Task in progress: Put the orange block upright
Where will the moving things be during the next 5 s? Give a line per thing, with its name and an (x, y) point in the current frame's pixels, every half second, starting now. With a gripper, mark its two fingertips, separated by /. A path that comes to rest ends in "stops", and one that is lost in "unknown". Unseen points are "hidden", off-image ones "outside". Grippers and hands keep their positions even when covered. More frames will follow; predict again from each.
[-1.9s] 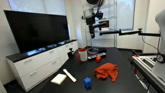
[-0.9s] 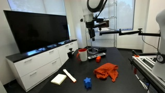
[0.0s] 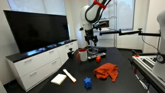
orange block: (98, 59) (98, 59) (98, 59) (98, 59) (98, 59) (98, 59) (98, 59) (97, 58) (94, 55) (89, 50) (88, 49)
gripper: (89, 45)/(95, 46) (92, 48)/(99, 48) (91, 51)/(99, 51) (89, 54)/(96, 55) (92, 55)/(100, 56) (93, 57)/(102, 57) (94, 58)/(102, 58) (97, 59)/(100, 59) (94, 57)/(97, 57) (89, 50)/(92, 51) (81, 45)/(84, 45)

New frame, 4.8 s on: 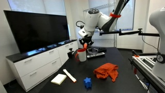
orange block: (85, 47) (92, 52) (97, 56) (95, 52) (98, 47) (101, 47) (100, 50) hidden hidden hidden hidden
gripper: (83, 47)/(86, 47) (84, 47)/(88, 48) (95, 55)/(98, 55) (94, 51)/(97, 51) (96, 48)/(99, 49) (99, 48)/(102, 48) (98, 51)/(101, 51) (98, 53)/(101, 53) (98, 53)/(101, 53) (99, 53)/(102, 54) (100, 54)/(103, 54)

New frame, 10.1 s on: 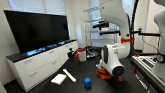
gripper: (98, 55)/(101, 55) (98, 55)/(101, 55) (96, 55)/(103, 55) (95, 57)/(104, 57) (92, 54)/(101, 57) (92, 43)/(101, 47) (94, 47)/(103, 50) (96, 44)/(106, 47) (100, 49)/(108, 51) (98, 48)/(103, 50) (93, 46)/(95, 49)

